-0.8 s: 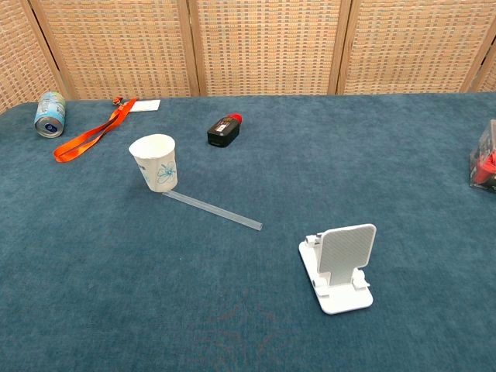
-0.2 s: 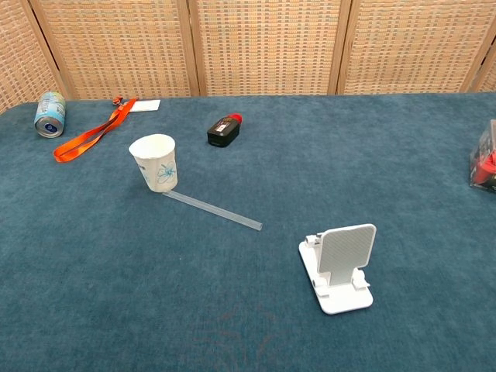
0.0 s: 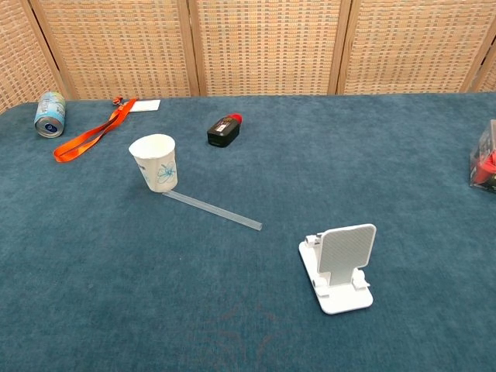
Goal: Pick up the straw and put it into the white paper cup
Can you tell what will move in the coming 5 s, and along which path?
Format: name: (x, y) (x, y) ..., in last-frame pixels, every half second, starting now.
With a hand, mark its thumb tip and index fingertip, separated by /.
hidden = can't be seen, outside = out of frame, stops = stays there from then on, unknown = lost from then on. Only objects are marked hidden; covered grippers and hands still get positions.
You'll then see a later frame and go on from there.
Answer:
clear plastic straw: (212, 209) (212, 209) (212, 209) (212, 209) (212, 209) (212, 209) (212, 209) (211, 210) (213, 203) (233, 181) (236, 122)
five-fingered robot hand: outside (11, 83)/(2, 36) (127, 135)/(144, 111) (189, 175)/(210, 156) (211, 201)/(229, 184) (222, 215)/(238, 200) (231, 225)/(245, 212) (230, 224)/(239, 216) (232, 216)/(239, 210) (254, 190)/(260, 185) (253, 122)/(259, 114)

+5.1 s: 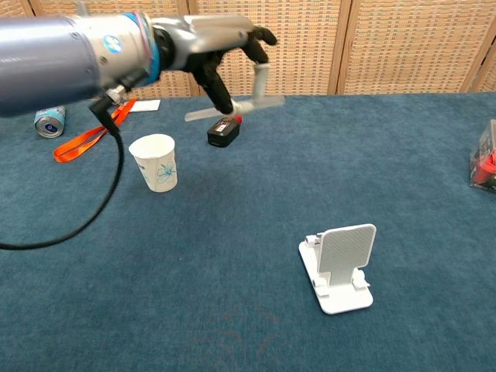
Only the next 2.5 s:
clear plastic straw: (235, 109) (198, 114) (177, 102) (165, 113) (171, 140) (171, 140)
five-fingered robot hand: (251, 106)/(257, 98) (209, 102)/(215, 94) (182, 84)/(186, 77) (165, 91)/(174, 77) (155, 105)/(161, 53) (119, 89)/(122, 24)

